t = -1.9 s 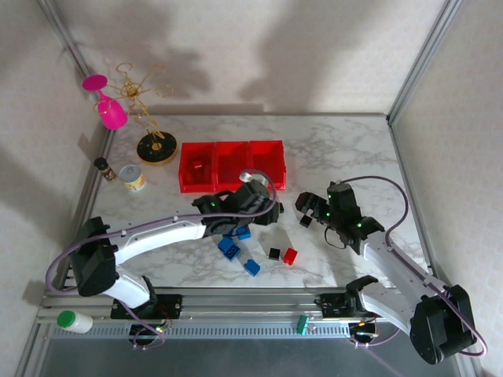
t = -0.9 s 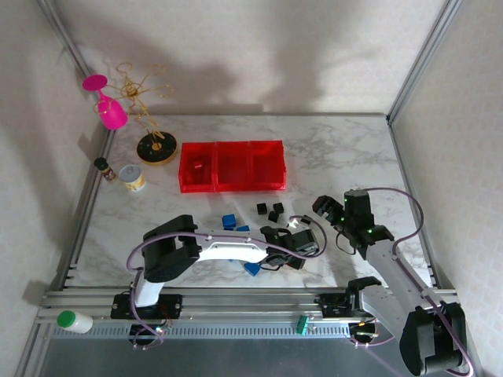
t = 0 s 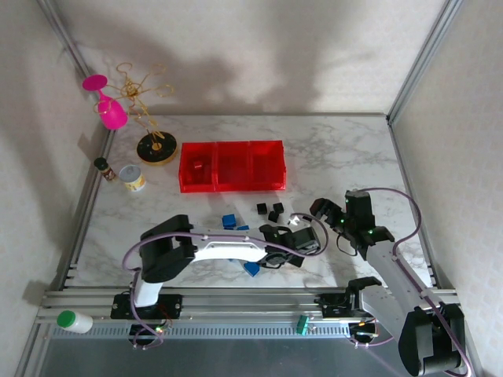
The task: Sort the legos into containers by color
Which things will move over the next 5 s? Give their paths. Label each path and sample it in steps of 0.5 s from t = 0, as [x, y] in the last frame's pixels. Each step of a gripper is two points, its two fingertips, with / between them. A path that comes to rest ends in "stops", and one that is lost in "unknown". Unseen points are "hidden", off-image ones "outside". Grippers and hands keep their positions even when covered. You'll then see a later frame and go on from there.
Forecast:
robot's left gripper: [290, 246]/[299, 250] [252, 199]/[262, 199] [193, 161]/[202, 159] [190, 158]/[200, 155] [189, 156]/[201, 153] [200, 184]/[215, 181] [216, 212]/[235, 211] [220, 219]/[238, 218] [224, 219]/[236, 218] [225, 188]/[237, 187] [226, 156]/[237, 155]
robot's right gripper: [315, 207]/[336, 221] [287, 203]/[309, 211] [254, 201]/[277, 204] [253, 201]/[276, 203] [254, 199]/[277, 202] [262, 211]/[285, 214] [263, 218]/[286, 220] [263, 217]/[286, 219] [263, 218]/[286, 220] [267, 211]/[290, 215] [267, 197]/[289, 203]

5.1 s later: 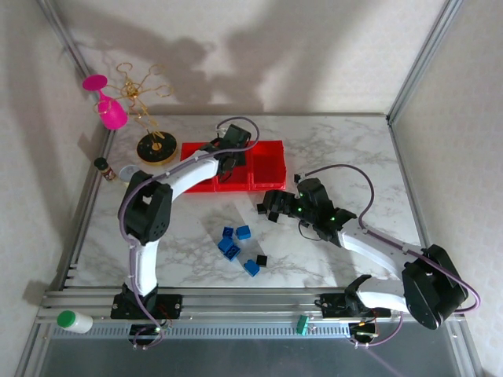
blue lego brick: [244, 232] [244, 232] [244, 232] [244, 232] [244, 232] hidden hidden hidden hidden hidden [226, 168]
robot's left gripper: [226, 156]/[237, 154] [224, 155]/[238, 153] [218, 161]/[234, 160] [230, 201]/[247, 204] [240, 219]/[258, 224] [242, 229]/[259, 236] [242, 232]/[253, 237] [243, 229]/[251, 232] [233, 182]/[241, 183] [227, 154]/[235, 153] [223, 156]/[236, 155]
robot's right gripper: [267, 197]/[289, 203] [267, 197]/[289, 202] [270, 201]/[291, 206] [270, 219]/[292, 223] [275, 220]/[298, 225] [279, 220]/[302, 225] [280, 221]/[303, 227] [282, 218]/[304, 224] [277, 205]/[299, 212] [272, 194]/[295, 202] [274, 192]/[296, 200]

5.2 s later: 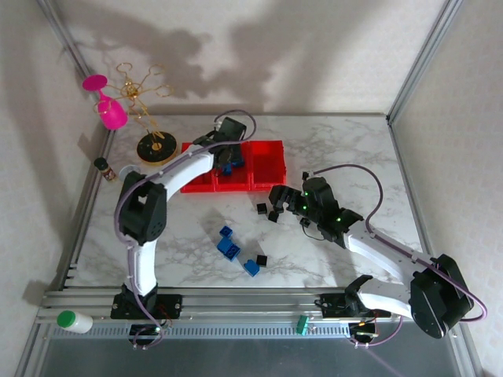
robot's left gripper: [221, 151]/[234, 151] [213, 176]/[228, 175] [213, 217]/[231, 218] [217, 229]/[234, 232] [222, 230]/[232, 232] [225, 224]/[233, 226] [223, 179]/[231, 179] [229, 155]/[236, 154] [227, 152]/[238, 150] [219, 155]/[232, 153] [211, 208]/[228, 210]
robot's right gripper: [273, 192]/[296, 200] [270, 201]/[293, 206] [260, 226]/[283, 226] [262, 230]/[286, 229] [263, 228]/[287, 228] [262, 225]/[286, 225] [265, 203]/[288, 207] [269, 200]/[291, 205] [269, 200]/[292, 205] [268, 203]/[290, 206] [261, 224]/[284, 223]

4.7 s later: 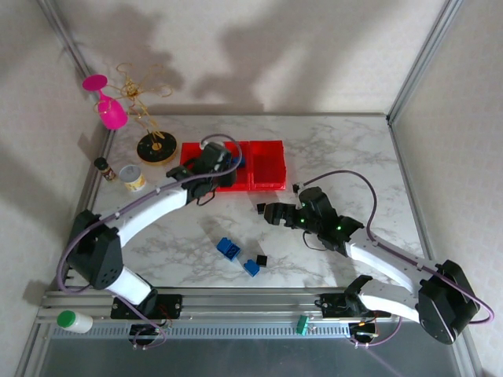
blue lego brick: [224, 245] [224, 245] hidden hidden hidden hidden hidden hidden hidden hidden [240, 174]
robot's left gripper: [215, 172]/[230, 172] [212, 225]/[230, 228] [216, 240]/[233, 245] [215, 241]/[229, 244] [215, 241]/[223, 243] [213, 199]/[221, 199] [226, 160]/[234, 160] [229, 157]/[240, 156] [215, 163]/[229, 162] [217, 216]/[235, 217] [226, 246]/[245, 250]
robot's right gripper: [267, 211]/[290, 213] [261, 231]/[284, 230] [264, 230]/[288, 230] [265, 230]/[289, 229] [265, 230]/[289, 230] [266, 218]/[290, 220] [266, 206]/[290, 209] [267, 205]/[290, 209] [264, 208]/[287, 210] [259, 227]/[282, 226] [268, 234]/[292, 234]

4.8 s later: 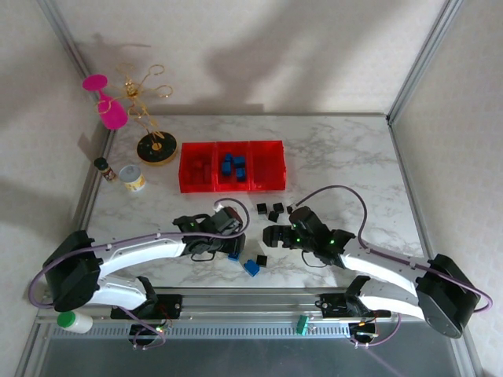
blue lego brick: [234, 252] hidden hidden hidden hidden hidden hidden hidden [232, 159] stops
robot's left gripper: [221, 237]/[239, 241] [227, 250]/[243, 253] [228, 251]/[237, 252] [230, 239]/[238, 240] [226, 189]/[234, 188] [228, 161]/[235, 160] [227, 158]/[238, 157] [224, 163]/[237, 163] [232, 212]/[248, 215] [242, 241]/[260, 245] [246, 256]/[264, 263]
robot's right gripper: [266, 234]/[290, 234] [268, 233]/[292, 234] [268, 234]/[293, 234] [268, 231]/[292, 232] [267, 217]/[291, 220] [269, 208]/[292, 213] [270, 208]/[293, 213] [270, 208]/[293, 212] [276, 221]/[299, 226] [279, 231]/[302, 236] [280, 232]/[302, 237]

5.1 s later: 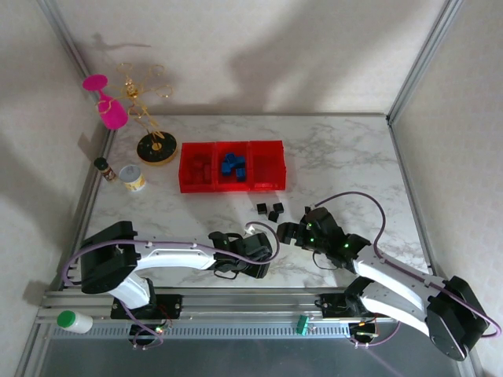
robot's left gripper: [245, 259]/[263, 265] [245, 263]/[259, 270] [245, 261]/[257, 267] [233, 204]/[246, 205] [229, 169]/[241, 169] [224, 157]/[238, 156] [222, 154]/[238, 154] [210, 151]/[229, 150] [204, 197]/[229, 197] [197, 217]/[222, 215] [196, 218]/[222, 215]
robot's right gripper: [280, 232]/[303, 237] [280, 232]/[303, 237] [280, 231]/[303, 237] [272, 217]/[294, 222] [265, 209]/[288, 213] [264, 206]/[287, 210] [264, 206]/[287, 209] [266, 214]/[291, 216] [264, 234]/[291, 235] [259, 256]/[286, 258] [255, 256]/[273, 257]

